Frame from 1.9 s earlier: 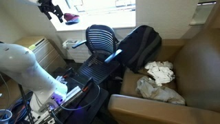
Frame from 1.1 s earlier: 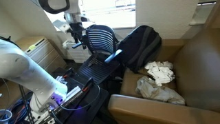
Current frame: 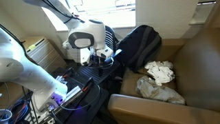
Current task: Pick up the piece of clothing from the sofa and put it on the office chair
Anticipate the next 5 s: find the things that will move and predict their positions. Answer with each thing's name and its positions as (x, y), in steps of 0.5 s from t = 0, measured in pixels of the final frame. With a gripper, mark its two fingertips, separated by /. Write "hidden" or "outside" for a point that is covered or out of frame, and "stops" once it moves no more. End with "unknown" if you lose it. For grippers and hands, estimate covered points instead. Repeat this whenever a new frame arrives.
gripper: (101, 76)/(99, 67) (107, 76)/(107, 67) (123, 94)/(127, 83) (132, 92)/(138, 81) (146, 90)/(155, 81) (144, 89)/(155, 83) (138, 92)/(148, 88) (138, 88)/(148, 84) (139, 85)/(148, 82) (137, 86)/(144, 85) (140, 87)/(143, 87)

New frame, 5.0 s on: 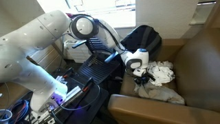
beige garment: (158, 93) (162, 89) (166, 85) (170, 76) (169, 62) (146, 48) (147, 29) (141, 13) (105, 7) (94, 15) (97, 23)
gripper: (140, 87)/(143, 87) (152, 80)/(152, 80) (158, 71)/(159, 71) (167, 69)/(167, 69) (171, 36)/(171, 36) (140, 24)/(140, 24) (145, 7)/(145, 7) outside outside outside (70, 0)/outside

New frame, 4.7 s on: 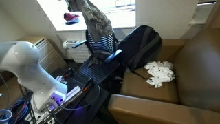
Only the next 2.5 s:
beige garment: (94, 19) (98, 25) (101, 32) (103, 34) (102, 37) (100, 49)
gripper: outside (72, 8)/(71, 8) (89, 18)/(88, 17) (102, 9)/(102, 8) outside outside

